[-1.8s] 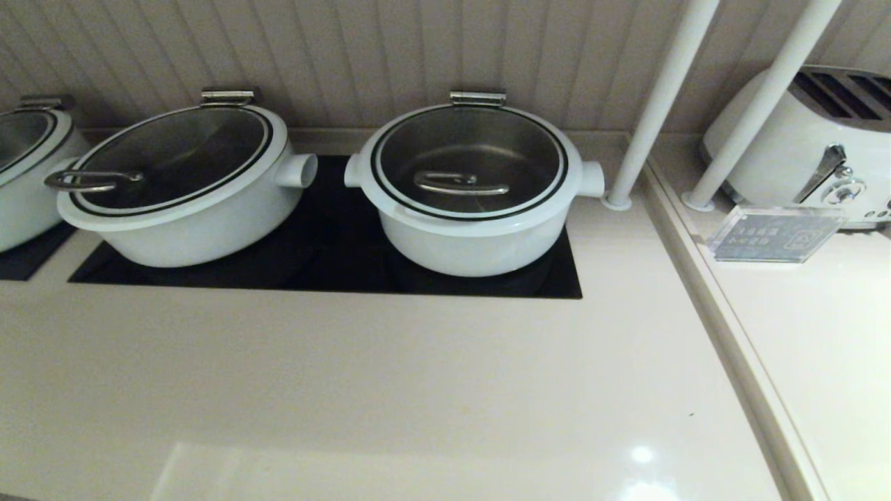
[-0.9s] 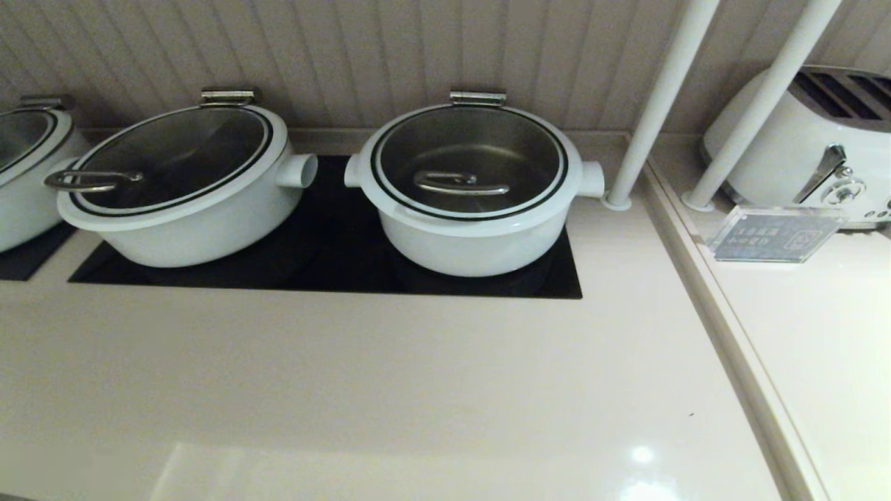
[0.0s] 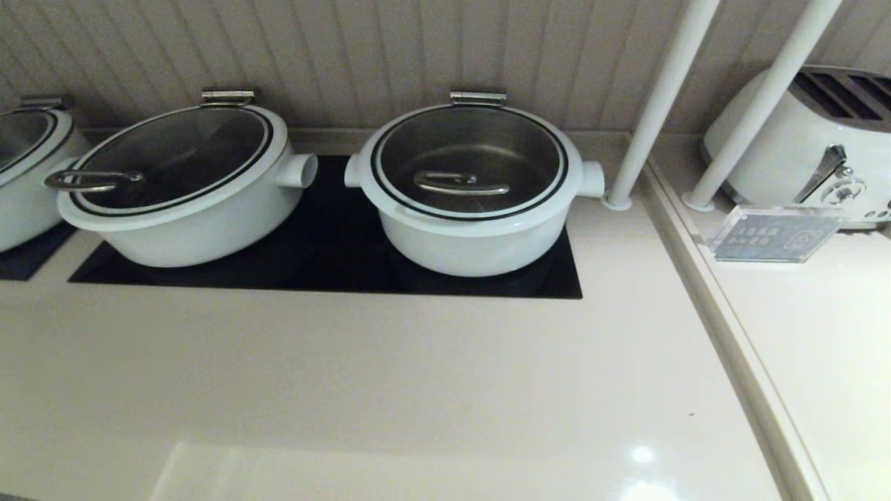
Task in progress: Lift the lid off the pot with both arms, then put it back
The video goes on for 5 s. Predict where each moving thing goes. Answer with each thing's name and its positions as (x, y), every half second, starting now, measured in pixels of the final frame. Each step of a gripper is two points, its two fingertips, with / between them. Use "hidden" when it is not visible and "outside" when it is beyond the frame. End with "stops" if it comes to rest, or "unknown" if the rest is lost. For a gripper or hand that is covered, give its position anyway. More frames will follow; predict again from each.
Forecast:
robot's right gripper: outside outside outside (780, 245)/(783, 244) (655, 190)/(656, 188) (584, 202)/(585, 201) (541, 204)/(542, 203) (508, 231)/(510, 229) (481, 224)/(483, 223) (468, 221)/(470, 219) (456, 213)/(457, 212)

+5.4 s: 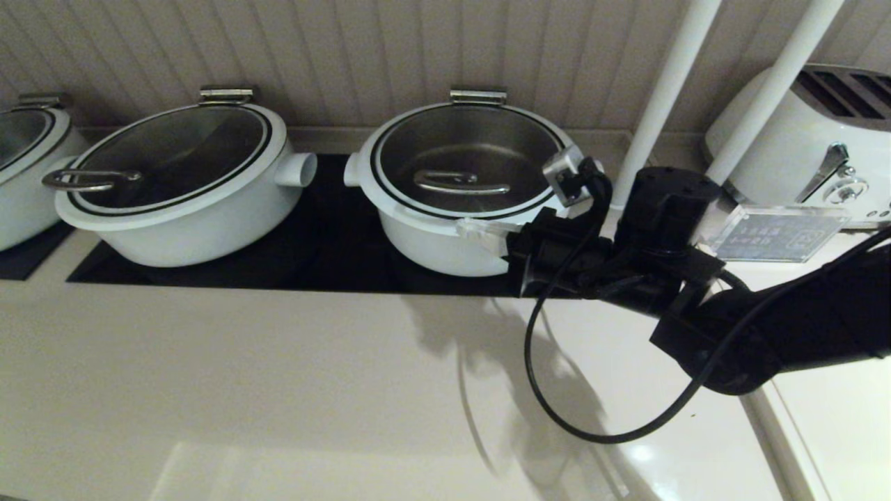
robot's right gripper: (453, 221)/(455, 220) (456, 208)/(458, 207) (454, 185)/(456, 184) (453, 177)/(455, 176) (453, 165)/(455, 163) (454, 152)/(456, 151) (455, 150)/(457, 149) stops

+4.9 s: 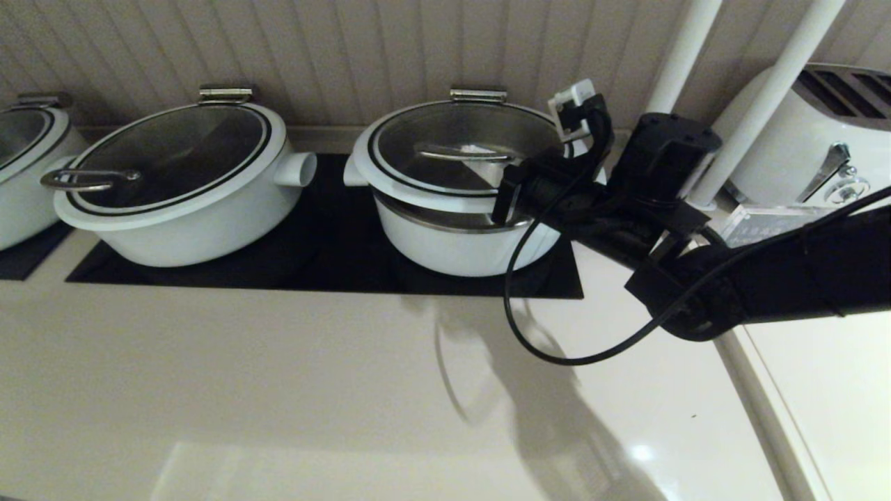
robot's left gripper: outside outside (56, 254)/(59, 256) (180, 235)/(182, 236) (308, 223)/(310, 224) (371, 236)/(373, 237) (401, 222)/(403, 223) (412, 210)/(414, 211) (420, 193)/(422, 194) (422, 186)/(424, 187) (420, 169)/(422, 170)
robot's right gripper: (458, 144)/(460, 143) (459, 141)/(461, 140) (460, 130)/(462, 129) (461, 125)/(463, 124) (460, 124)/(462, 123) (459, 122)/(461, 121) (459, 121)/(461, 120) (459, 120)/(461, 119) stops

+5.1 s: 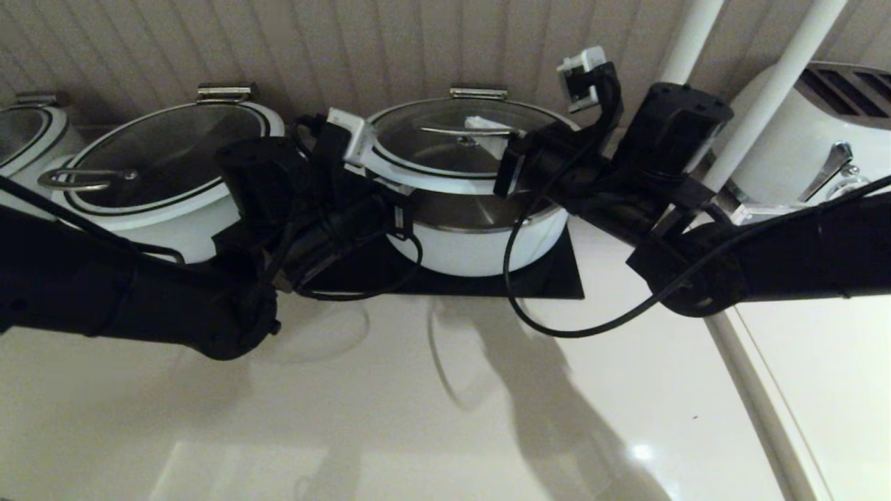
robot's left gripper: (421, 169)/(423, 170) (423, 165)/(425, 166) (424, 165)/(426, 165) (423, 165)/(425, 166) (423, 167)/(425, 168) (424, 160)/(426, 161) (423, 156)/(425, 157) (419, 156)/(421, 156) stops
robot's right gripper: (462, 114)/(464, 113) (467, 129)/(470, 128) (477, 138)/(479, 137) (492, 155)/(494, 154) (514, 177)/(516, 176) (525, 206)/(527, 204) (526, 237)/(528, 235) (525, 224)/(526, 223) (527, 194)/(529, 194) (523, 187)/(525, 186) (517, 175)/(518, 175)

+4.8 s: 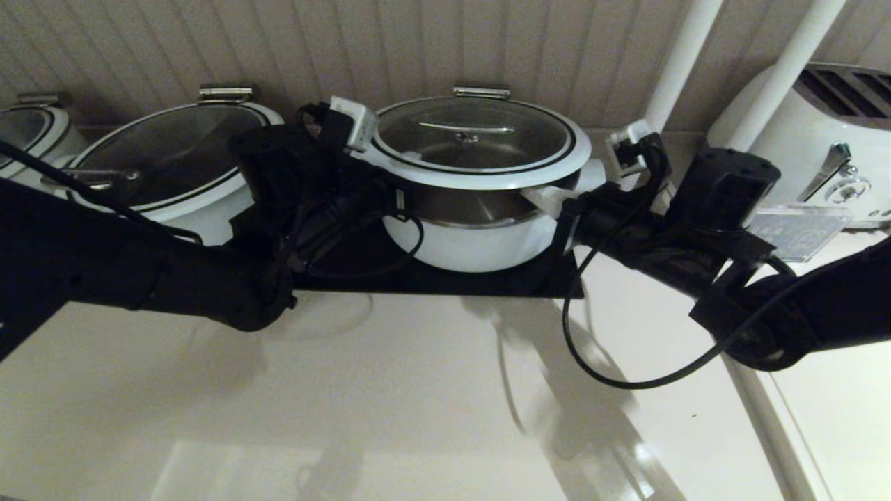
robot's left gripper: (417, 152)/(419, 152) (417, 151)/(419, 152) (417, 152)/(419, 153) (416, 164)/(418, 164) (408, 191)/(409, 191) (348, 232)/(350, 233) (266, 304)/(268, 305) (213, 372)/(216, 373) (137, 470)/(140, 471) outside outside
robot's right gripper: (519, 182)/(521, 182) (515, 174)/(517, 173) (514, 165)/(516, 164) (515, 164)/(517, 163) (515, 163)/(517, 162) (517, 158)/(519, 157) (517, 153)/(519, 152) (517, 151)/(519, 151) (518, 150)/(519, 149) (519, 147)/(521, 146) (522, 144)/(524, 143)

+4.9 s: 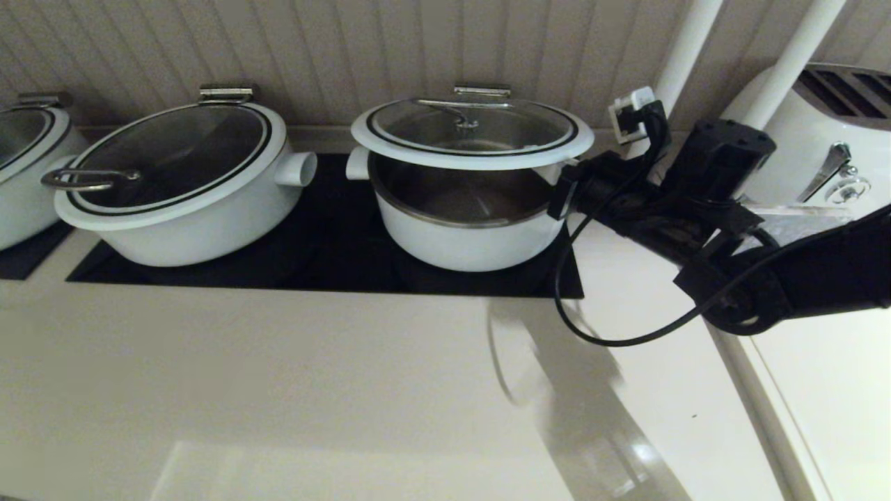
white-rimmed glass lid with metal handle: (472, 132) (472, 130) (472, 128) (472, 125) (473, 119) (473, 113) (474, 103) (474, 91) (476, 76) (478, 57) (479, 46)
robot's right gripper: (522, 144)/(523, 143) (523, 142)/(524, 141) (523, 140)/(525, 139) (527, 133)/(529, 132) (531, 130)/(533, 129) (532, 116)/(534, 115) (534, 107)/(536, 106) (542, 90)/(544, 89) (547, 68)/(549, 68) (554, 46)/(556, 46) (568, 22)/(570, 22)

